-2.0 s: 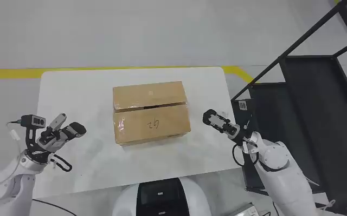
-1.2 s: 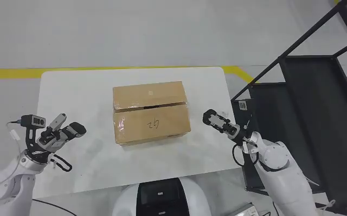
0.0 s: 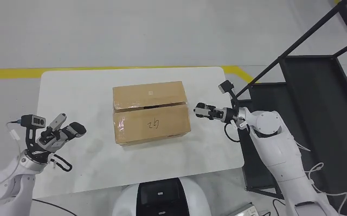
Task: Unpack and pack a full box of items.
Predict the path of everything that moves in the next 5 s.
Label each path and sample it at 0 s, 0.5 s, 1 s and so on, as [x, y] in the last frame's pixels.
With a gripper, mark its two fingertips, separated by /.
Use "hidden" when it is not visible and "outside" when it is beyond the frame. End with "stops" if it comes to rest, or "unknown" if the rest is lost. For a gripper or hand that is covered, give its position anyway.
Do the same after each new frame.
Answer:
cardboard box: [151, 113] [151, 113] [151, 117] [150, 120] [150, 124] stops
robot's left gripper: [84, 124]/[62, 115] [84, 124]/[62, 115] [84, 124]/[62, 115] [84, 124]/[62, 115] [84, 124]/[62, 115] [84, 124]/[62, 115] [92, 129]/[76, 127] [112, 120]/[113, 112] [113, 118]/[113, 109] [122, 112]/[122, 99] [124, 95]/[116, 84]
robot's right gripper: [195, 111]/[196, 109] [193, 111]/[195, 110] [185, 109]/[188, 110] [190, 127]/[182, 123] [174, 170]/[176, 157] [169, 171]/[176, 157] [175, 186]/[166, 166] [195, 170]/[175, 152] [198, 167]/[177, 150] stops

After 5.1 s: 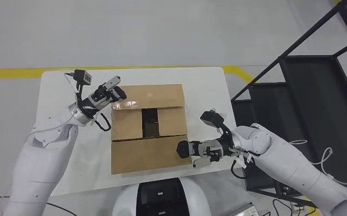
cardboard box: [150, 124] [150, 124] [150, 124] [149, 123] [149, 114] [149, 116] [150, 118] stops
robot's left gripper: [125, 90]/[118, 78] [135, 112]/[130, 101] [126, 114]/[117, 100] [128, 89]/[112, 74] [127, 71]/[116, 51] [128, 78]/[128, 57] [122, 75]/[115, 55] [104, 96]/[83, 85] [98, 120]/[78, 114] [96, 123]/[75, 120] [98, 122]/[80, 118]
robot's right gripper: [198, 167]/[177, 150] [198, 167]/[177, 150] [198, 167]/[177, 150] [198, 167]/[177, 150] [198, 167]/[177, 150] [198, 167]/[177, 150] [198, 167]/[177, 150] [198, 167]/[177, 150] [158, 151]/[161, 139] [140, 139]/[152, 131] [138, 139]/[151, 132]

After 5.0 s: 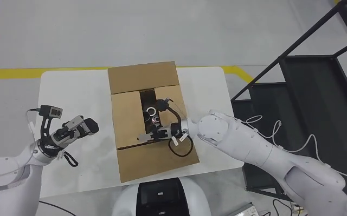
robot's left gripper: [98, 122]/[80, 118] [94, 115]/[70, 111] [81, 115]/[41, 117] [96, 120]/[89, 105] [104, 119]/[105, 105] [112, 108]/[113, 105] [150, 105]/[163, 102] [165, 99]/[177, 96] [184, 98]/[191, 92] [172, 95]/[177, 90] [123, 99]/[124, 97]
robot's right gripper: [138, 139]/[151, 132] [116, 143]/[129, 131] [93, 163]/[108, 143] [87, 164]/[99, 141] [122, 156]/[127, 127] [150, 139]/[157, 121] [178, 127]/[181, 117] [178, 137]/[181, 124] [172, 158]/[174, 136] [190, 129]/[200, 121] [184, 120]/[201, 120]

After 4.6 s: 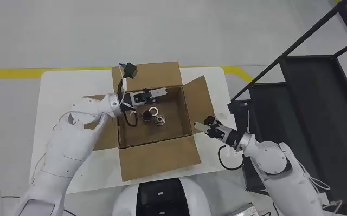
hollow metal cylinder: [147, 116] [146, 116] [146, 116] [146, 116] [146, 116] [146, 116] hidden hidden hidden hidden [200, 105]
robot's left gripper: [162, 95]/[165, 91] [118, 100]/[117, 98] [85, 100]/[71, 99] [74, 107]/[57, 100] stops
robot's right gripper: [194, 125]/[206, 121] [181, 120]/[198, 121] [174, 114]/[194, 110] [150, 127]/[176, 112] [142, 126]/[168, 113] [137, 126]/[163, 110] [131, 125]/[157, 111] [135, 122]/[156, 112] [136, 117]/[146, 112] [136, 115]/[147, 110] [172, 109]/[185, 105]

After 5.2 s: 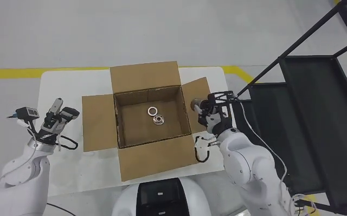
hollow metal cylinder: [200, 105] [224, 115] [224, 127] [218, 135] [218, 135] [219, 133] [219, 132] hidden hidden [220, 131] [220, 131]
robot's right gripper: [195, 106]/[208, 104] [227, 110]/[238, 112] [219, 125]/[229, 126] [214, 133]/[225, 135] [216, 131]/[225, 135] [217, 127]/[226, 131] [212, 125]/[231, 134] [221, 114]/[248, 128] [184, 102]/[218, 101] [145, 117]/[172, 108] [141, 123]/[168, 114]

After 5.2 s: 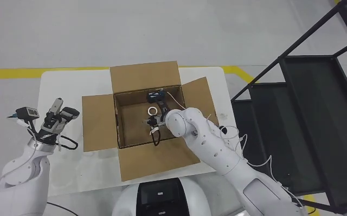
robot's right gripper: [141, 123]/[168, 114] [141, 123]/[168, 114] [142, 121]/[168, 112] [147, 106]/[159, 103] [142, 111]/[161, 105] [144, 111]/[161, 106] [140, 115]/[165, 107] [151, 110]/[161, 107] [153, 108]/[160, 106] [150, 109]/[157, 107] [152, 106]/[152, 106]

